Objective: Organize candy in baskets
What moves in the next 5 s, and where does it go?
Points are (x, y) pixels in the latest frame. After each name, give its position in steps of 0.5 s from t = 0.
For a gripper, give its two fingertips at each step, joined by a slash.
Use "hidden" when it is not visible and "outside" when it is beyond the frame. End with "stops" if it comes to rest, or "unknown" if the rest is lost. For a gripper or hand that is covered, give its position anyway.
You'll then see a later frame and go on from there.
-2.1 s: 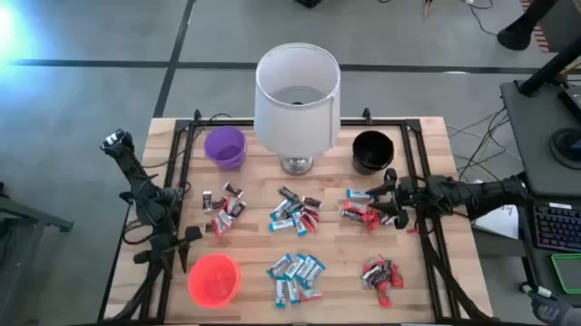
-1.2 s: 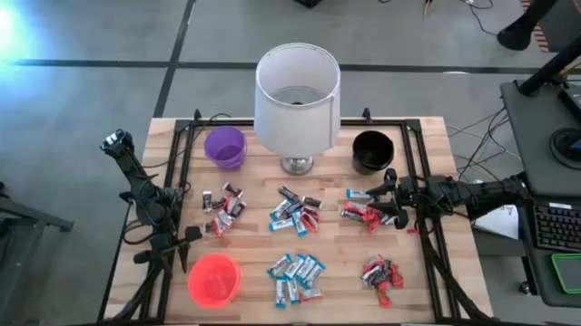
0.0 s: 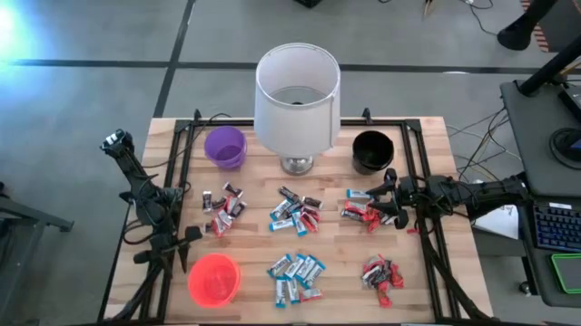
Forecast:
robot's left gripper: (184, 274)/(173, 279) (184, 274)/(173, 279) (184, 274)/(173, 279) (183, 274)/(172, 279) (204, 221)/(197, 232) (203, 216)/(197, 228) (204, 217)/(198, 228) (208, 211)/(203, 222) (207, 215)/(202, 226) (209, 215)/(204, 225) (210, 212)/(206, 219)

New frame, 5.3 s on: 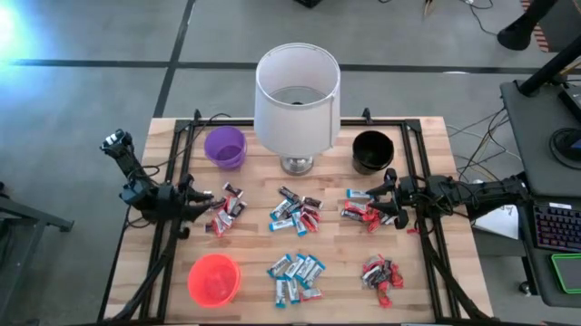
robot's left gripper: (214, 197)/(213, 204) (210, 188)/(209, 194) (210, 181)/(210, 186) (210, 180)/(210, 185) (210, 180)/(210, 184) (210, 180)/(210, 184) (209, 177)/(210, 181) (205, 171)/(206, 177) (195, 154)/(199, 167) (206, 176)/(208, 190) (216, 188)/(217, 202)
robot's right gripper: (365, 207)/(363, 196) (365, 207)/(363, 196) (365, 206)/(363, 195) (365, 205)/(363, 195) (365, 204)/(363, 194) (368, 193)/(367, 183) (366, 181)/(366, 172) (351, 168)/(354, 160) (330, 176)/(334, 166) (326, 178)/(331, 168) (339, 181)/(345, 171)

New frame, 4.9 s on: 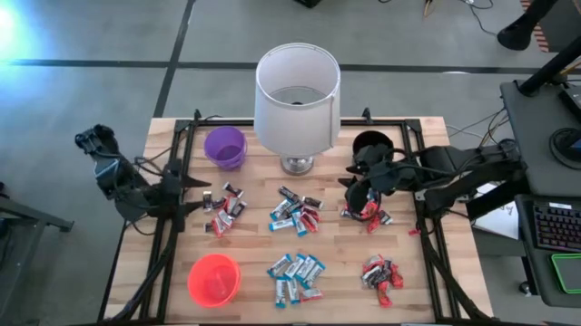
blue and white candy bar: (281, 225) (281, 225) (281, 225) (281, 225) (281, 225) (281, 225) (281, 225) (282, 224) (274, 231) (259, 243) (237, 256)
robot's left gripper: (213, 187)/(214, 201) (235, 182)/(235, 196) (263, 190)/(262, 203) (271, 207)/(270, 220) (275, 215)/(276, 226) (280, 219)/(281, 230) (281, 220)/(283, 229) (282, 223)/(282, 223) (279, 230)/(279, 230) (265, 239)/(265, 239) (237, 263)/(237, 263)
robot's right gripper: (339, 180)/(345, 171) (341, 182)/(348, 172) (357, 182)/(364, 172) (363, 179)/(370, 169) stops

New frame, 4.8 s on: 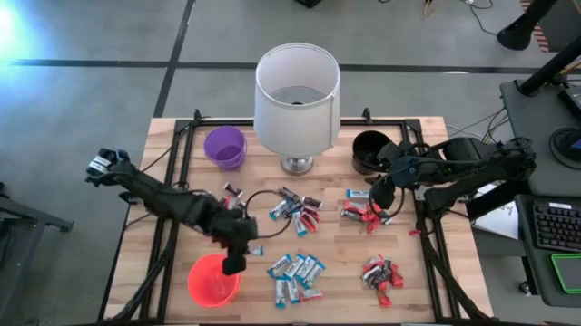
blue and white candy bar: (251, 250) (217, 264) (208, 273) (213, 276) (218, 278) stops
robot's left gripper: (247, 253)/(247, 253) (213, 267)/(213, 267) (206, 274)/(206, 277) (211, 266)/(210, 277) (225, 247)/(225, 257) (224, 233)/(225, 243) (219, 214)/(220, 224) (217, 204)/(219, 213) (214, 199)/(216, 208) stops
robot's right gripper: (365, 180)/(371, 171) (365, 180)/(372, 171) (365, 180)/(372, 171) (365, 186)/(371, 177) (373, 195)/(381, 188) (383, 204)/(393, 200) (367, 215)/(377, 214) (373, 224)/(383, 225) (370, 226)/(380, 229) (371, 226)/(380, 228) (368, 231)/(369, 232)

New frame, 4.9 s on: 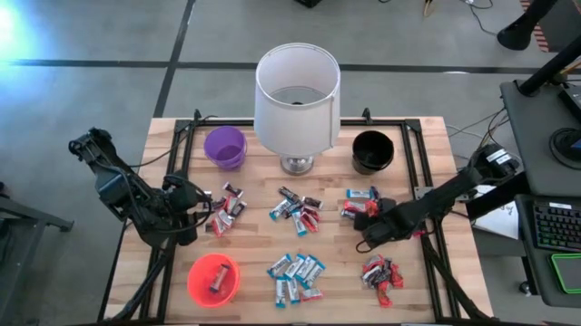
red wrapped candy: hidden (369, 217) (369, 201) (374, 169) (379, 143) (377, 138) hidden hidden hidden hidden hidden
robot's left gripper: (212, 201)/(214, 211) (211, 200)/(212, 210) (207, 197)/(209, 207) (203, 183)/(205, 193) (195, 165)/(199, 173) (194, 158)/(198, 166) (195, 160)/(200, 170) (198, 164)/(203, 173) (216, 182)/(221, 190) (245, 197)/(250, 205) (269, 225)/(273, 232)
robot's right gripper: (372, 228)/(372, 228) (359, 234)/(359, 234) (364, 209)/(364, 209) (371, 177)/(371, 177) (376, 152)/(376, 152) (372, 147)/(373, 146) (367, 142)/(372, 140) (370, 134)/(377, 132) (377, 132)/(384, 130) (379, 133)/(386, 131) (385, 136)/(392, 133)

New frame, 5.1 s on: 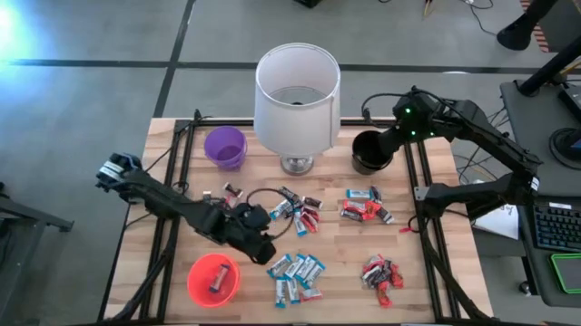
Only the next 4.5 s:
blue and white candy bar: (280, 266) (280, 266) (280, 266) (280, 266) (280, 267) (283, 268) (285, 269) (283, 270) (272, 268) (245, 260)
robot's left gripper: (269, 230)/(273, 237) (279, 253)/(283, 260) (278, 257)/(282, 265) (279, 257)/(282, 264) (280, 259)/(283, 266) (283, 261)/(287, 268) (286, 267)/(286, 267) (285, 270)/(285, 270) (274, 266)/(274, 266) (245, 257)/(245, 257)

